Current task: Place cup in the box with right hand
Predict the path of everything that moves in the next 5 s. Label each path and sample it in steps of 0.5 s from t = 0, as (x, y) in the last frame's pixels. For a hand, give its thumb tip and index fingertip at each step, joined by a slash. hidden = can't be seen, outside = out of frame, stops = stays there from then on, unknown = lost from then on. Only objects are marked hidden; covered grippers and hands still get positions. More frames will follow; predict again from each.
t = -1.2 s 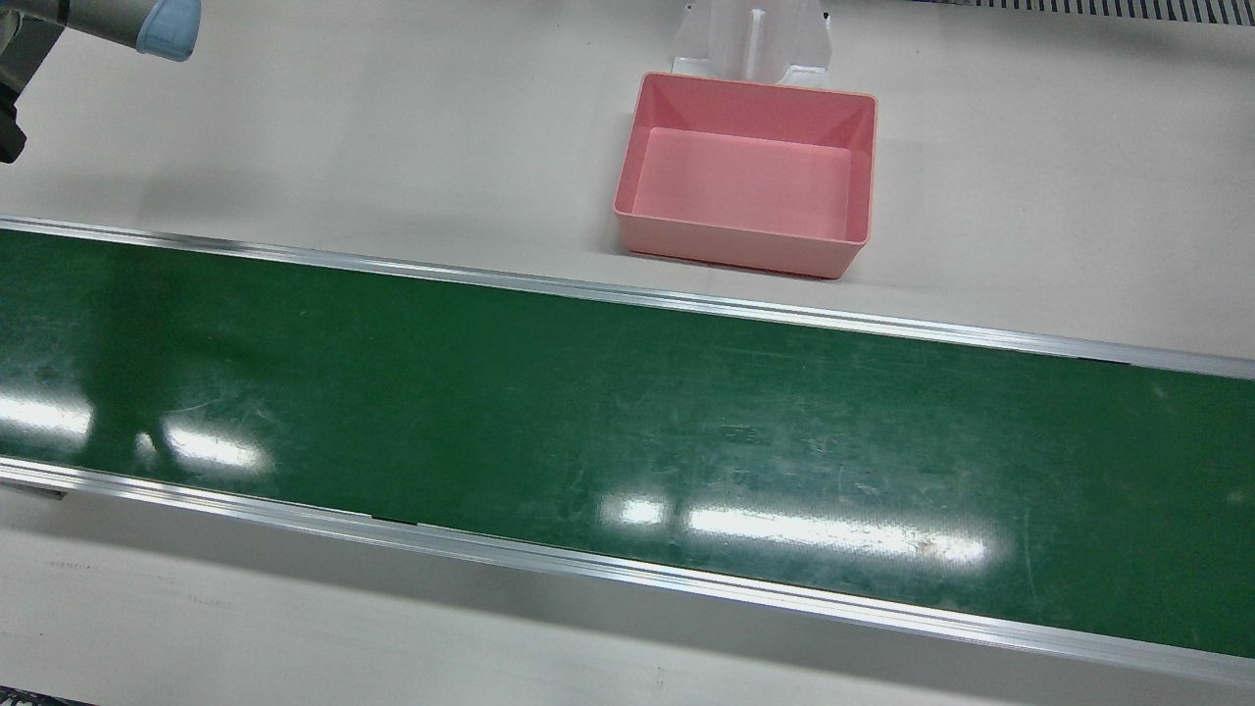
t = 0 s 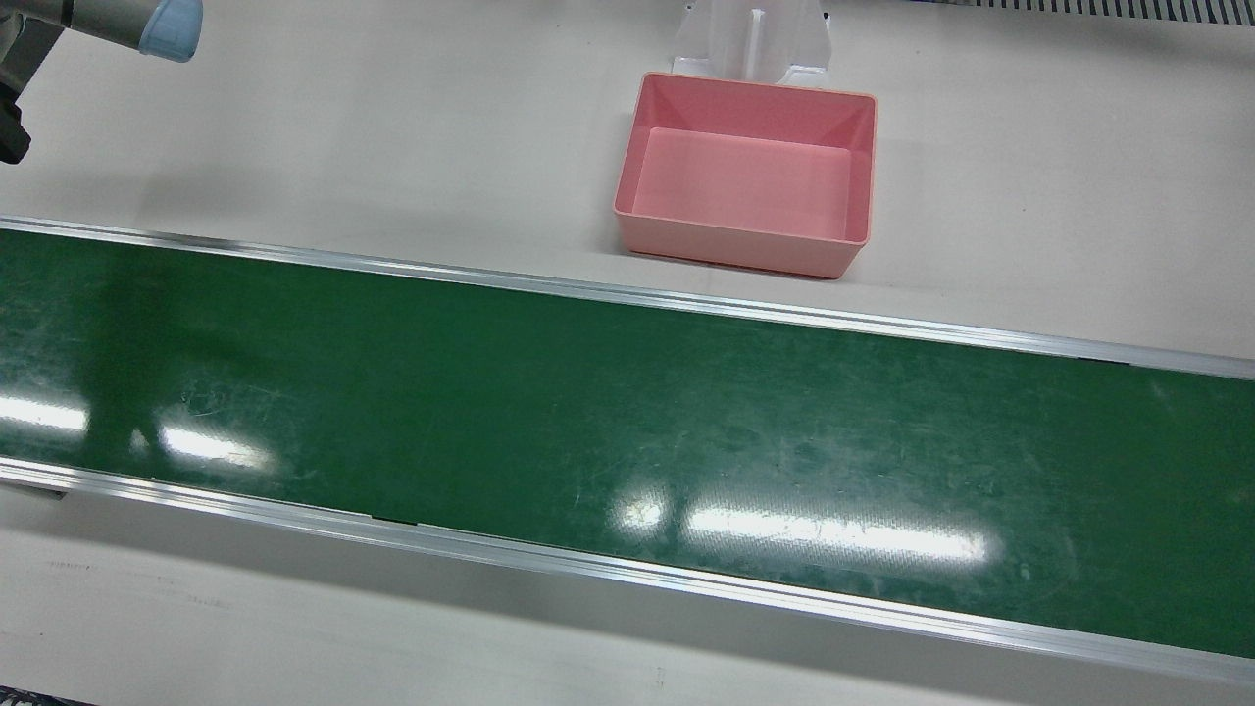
blue plastic cup: hidden hidden hidden (1026, 479) (896, 459) (767, 440) (640, 423) (513, 406) (397, 390) (289, 376) (229, 355)
five-fingered robot hand: outside outside outside (42, 294)/(0, 450) (44, 287)/(0, 446) (53, 282)/(3, 444) (91, 280)/(17, 448) (130, 278)/(31, 451) (171, 279)/(73, 446) (214, 284)/(137, 433) (221, 289)/(171, 413)

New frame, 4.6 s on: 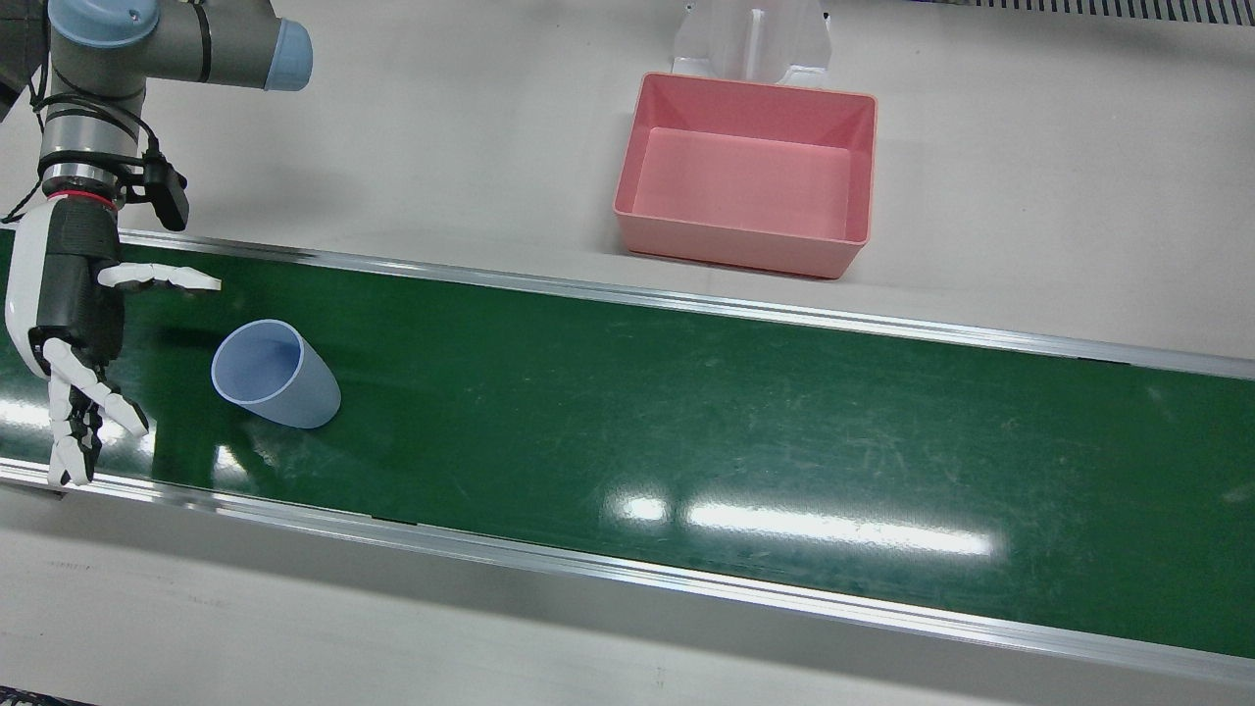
blue plastic cup: (276, 375) (222, 352) (184, 322) (323, 201) (463, 80) (655, 27) (722, 69) (730, 134) (730, 180) stops
five-fingered robot hand: (220, 284)/(145, 431) (222, 289)/(175, 411) (234, 285)/(214, 382) (367, 164)/(371, 251) (499, 44)/(527, 120) (677, 2)/(717, 42) (591, 36)/(595, 97) (393, 86)/(346, 193) (186, 137)/(118, 276) (32, 164)/(0, 302) (16, 147)/(0, 284)

